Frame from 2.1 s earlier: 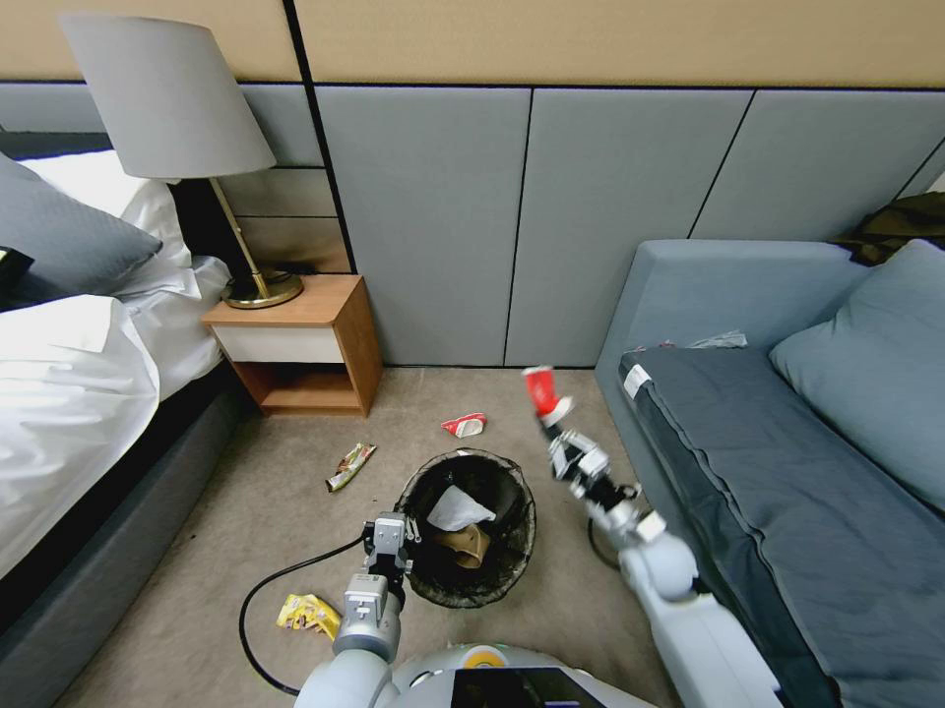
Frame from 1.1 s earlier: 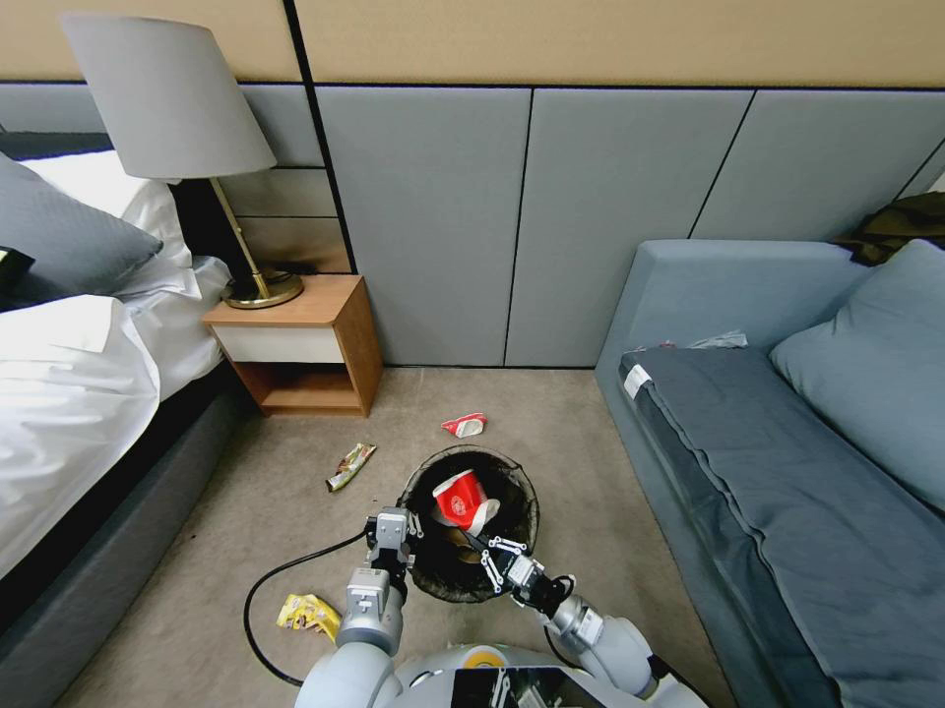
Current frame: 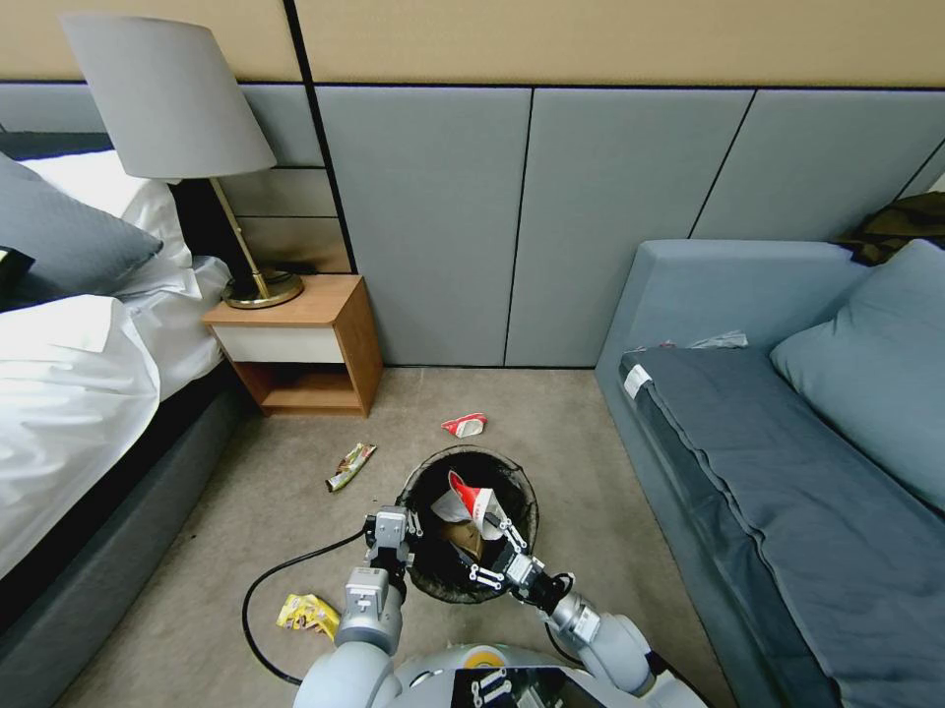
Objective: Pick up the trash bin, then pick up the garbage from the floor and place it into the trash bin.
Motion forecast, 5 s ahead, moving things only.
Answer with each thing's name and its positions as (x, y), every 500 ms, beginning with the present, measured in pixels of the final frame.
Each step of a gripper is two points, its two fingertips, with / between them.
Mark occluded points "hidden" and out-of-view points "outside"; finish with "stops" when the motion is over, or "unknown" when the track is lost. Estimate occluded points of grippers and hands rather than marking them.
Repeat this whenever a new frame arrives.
black mesh trash bin: (468, 524) (465, 516) (460, 504) (455, 501) (454, 503) stops
crushed red and white paper cup: (475, 504) (477, 495) (455, 481) (452, 478) (450, 481) stops
flattened red and white paper cup: (465, 425) (465, 425) (465, 425) (465, 425) (465, 427) (465, 429) (465, 431) hidden hidden hidden (513, 457)
long patterned snack wrapper: (350, 466) (350, 466) (350, 466) (350, 467) (349, 470) (348, 473) (346, 481) (341, 501) (341, 504) (351, 499) (375, 487)
robot's left gripper: (410, 490)/(411, 490) (408, 485)/(409, 485) (402, 474)/(402, 474) (398, 475)/(399, 475) stops
robot's right gripper: (474, 511)/(450, 546) (504, 508)/(471, 558) (528, 514)/(497, 567) (551, 482)/(507, 528) (630, 472)/(570, 482) (626, 477)/(569, 485) (625, 474)/(568, 483) (621, 471)/(565, 481) (619, 468)/(563, 479) (622, 462)/(565, 472) (619, 458)/(562, 470)

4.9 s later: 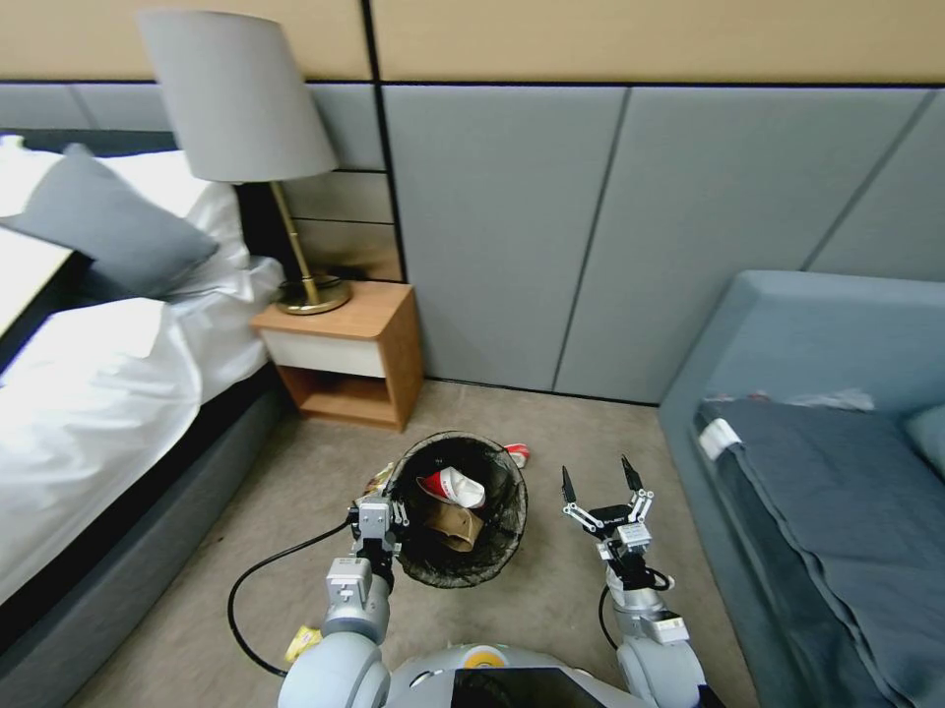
flattened red and white paper cup: (506, 456) (537, 464) (567, 473) (598, 481) stops
robot's right gripper: (620, 458)/(562, 470) (618, 456)/(561, 469) (618, 455)/(561, 467) (629, 443)/(573, 455) (634, 416)/(589, 435) (624, 429)/(597, 457) (607, 458)/(588, 487) (597, 472)/(579, 501) (608, 467)/(585, 490) (606, 471)/(581, 489) (594, 483)/(582, 491)

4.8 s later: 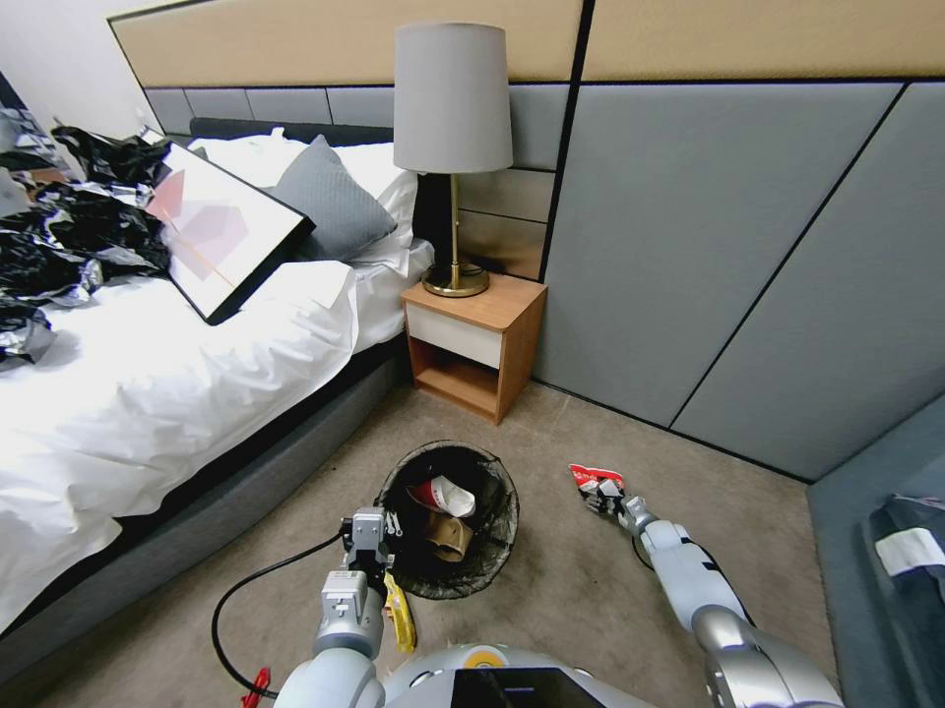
flattened red and white paper cup: (598, 479) (596, 485) (593, 472) (585, 450) (519, 439) (439, 493) (432, 517) (439, 513) (441, 521) stops
robot's right gripper: (597, 479)/(579, 492) (591, 489)/(587, 492) (590, 489)/(590, 489) (582, 458)/(582, 458) (514, 421)/(514, 421) (425, 516)/(425, 516) (426, 527)/(426, 527) (438, 518)/(437, 519) (448, 499)/(433, 525) (465, 493)/(437, 546) (482, 489)/(454, 543)

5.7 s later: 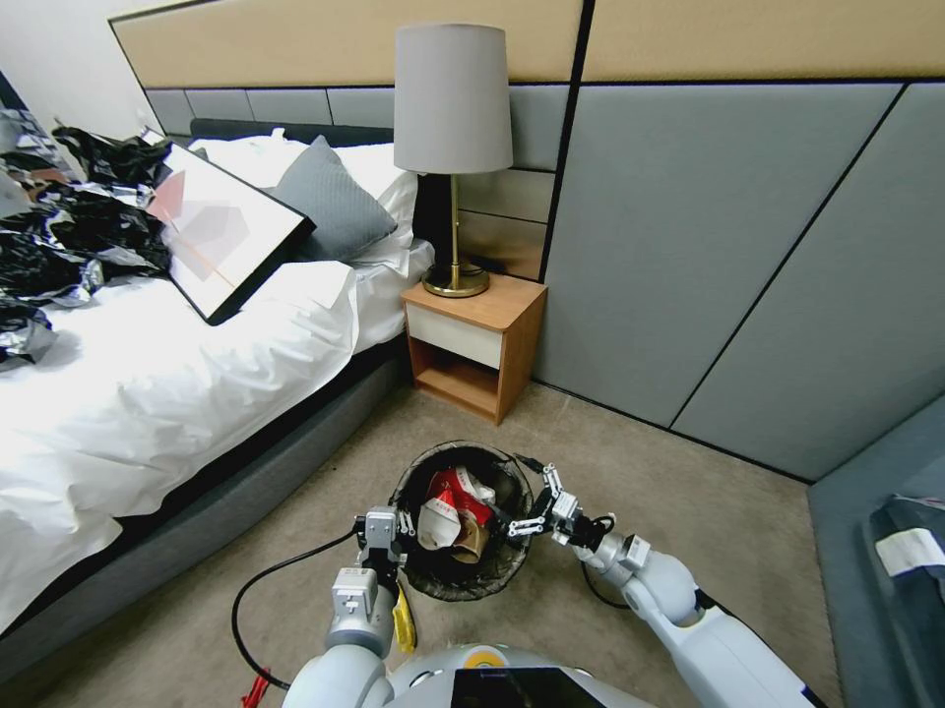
robot's right gripper: (514, 456)/(485, 502) (540, 445)/(507, 488) (587, 445)/(539, 465) (601, 461)/(550, 475) (608, 454)/(556, 467) (609, 451)/(557, 463) (612, 448)/(560, 461) (615, 444)/(563, 456) (623, 423)/(574, 428) (621, 447)/(578, 447) (605, 480)/(568, 472)

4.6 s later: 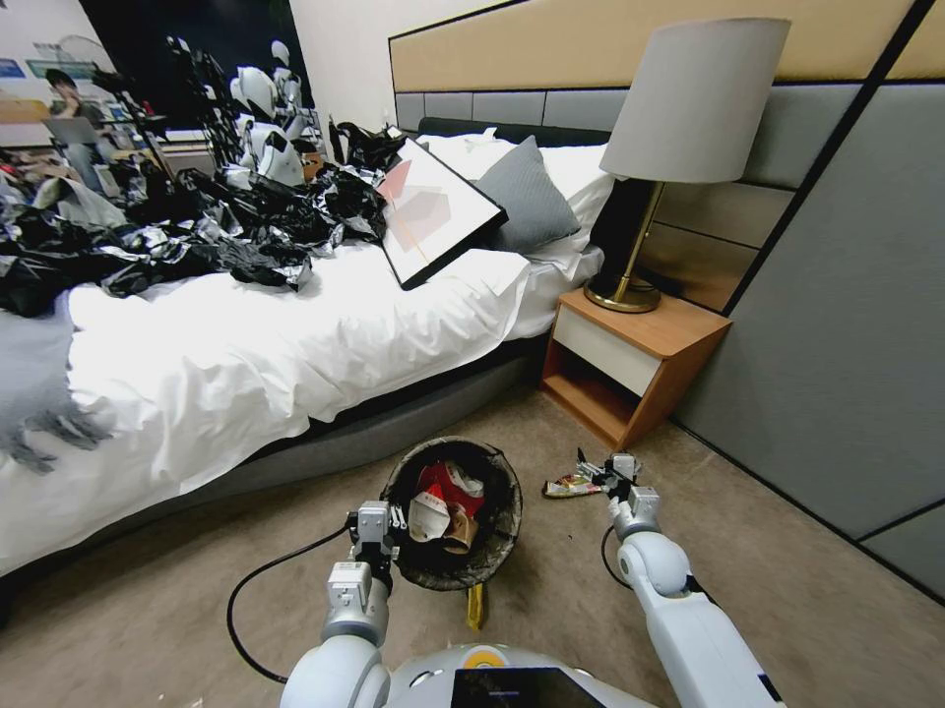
long patterned snack wrapper: (574, 485) (574, 485) (574, 485) (574, 485) (574, 485) (573, 484) (572, 481) (567, 479) (570, 463) (546, 460) (502, 471)
robot's right gripper: (620, 451)/(578, 450) (601, 484)/(566, 476) (589, 494)/(556, 485) (588, 494)/(556, 483) (581, 493)/(551, 480) (582, 493)/(554, 477) (575, 485)/(560, 477) (567, 479)/(567, 479) (571, 465)/(571, 465) (563, 399)/(563, 399) (475, 441)/(475, 441)

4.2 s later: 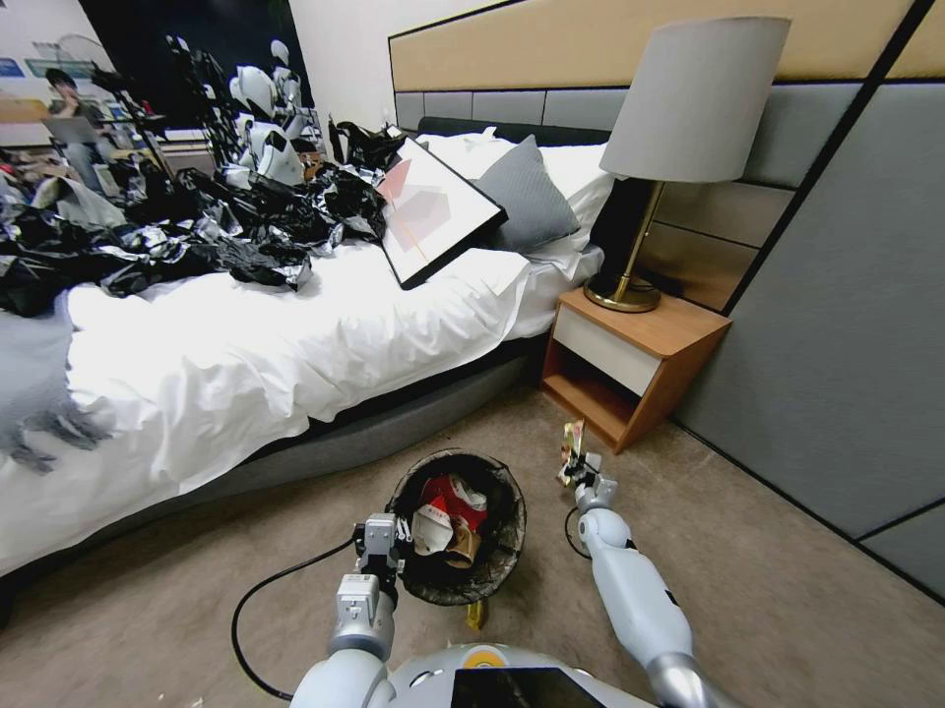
flattened red and white paper cup: (443, 519) (444, 518) (444, 517) (444, 516) (446, 514) (447, 510) (444, 505) (439, 504) (434, 503) stops
long patterned snack wrapper: (571, 453) (528, 464) (485, 476) (453, 485) (465, 486) (464, 496) (455, 510) (449, 510) (443, 509) stops
robot's right gripper: (572, 446)/(572, 446) (532, 391)/(531, 391) (461, 460)/(461, 460) (457, 489)/(457, 489) (473, 485)/(469, 488) (491, 473)/(464, 494) (496, 480)/(456, 515) (533, 423)/(478, 455) (646, 368)/(575, 382) (664, 415)/(603, 418) (652, 431)/(594, 433)

